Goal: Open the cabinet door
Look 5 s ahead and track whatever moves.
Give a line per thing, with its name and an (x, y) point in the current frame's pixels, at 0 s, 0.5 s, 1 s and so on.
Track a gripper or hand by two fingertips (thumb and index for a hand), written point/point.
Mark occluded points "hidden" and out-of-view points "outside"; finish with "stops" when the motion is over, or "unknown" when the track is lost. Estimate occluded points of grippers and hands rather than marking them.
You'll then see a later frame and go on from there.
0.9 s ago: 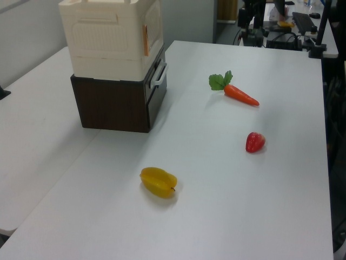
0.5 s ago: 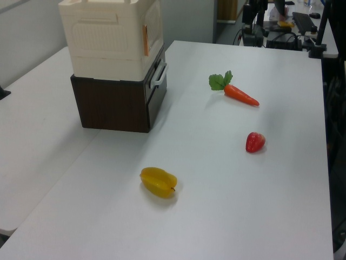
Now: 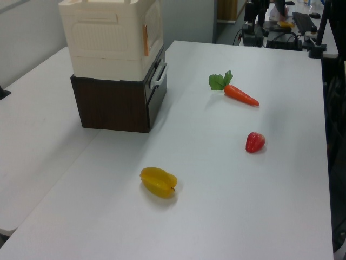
gripper: (262, 23)/(252, 32) (262, 23)/(252, 32) (262, 24)/(252, 32) (263, 24)/(253, 33) (263, 24)/(253, 33) (259, 26)/(252, 34) (220, 22)/(215, 26) (191, 16)/(185, 20) (167, 25)/(160, 30) (153, 37)/(147, 43) (148, 40)/(147, 42)

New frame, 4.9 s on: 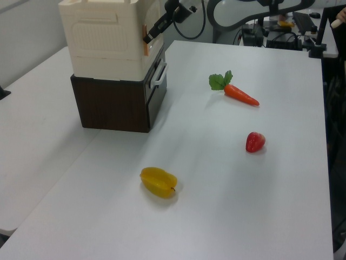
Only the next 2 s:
cream cabinet door with orange handle: (153, 29) (153, 29) (157, 28) (171, 26) (188, 19)
human hand: (343, 22)/(337, 17) (344, 24)/(339, 21) (345, 23)/(343, 20) outside outside
gripper: (148, 40)/(146, 42) (148, 40)/(147, 41) (159, 39)/(158, 40) (193, 33)/(190, 35) (240, 21)/(231, 27)

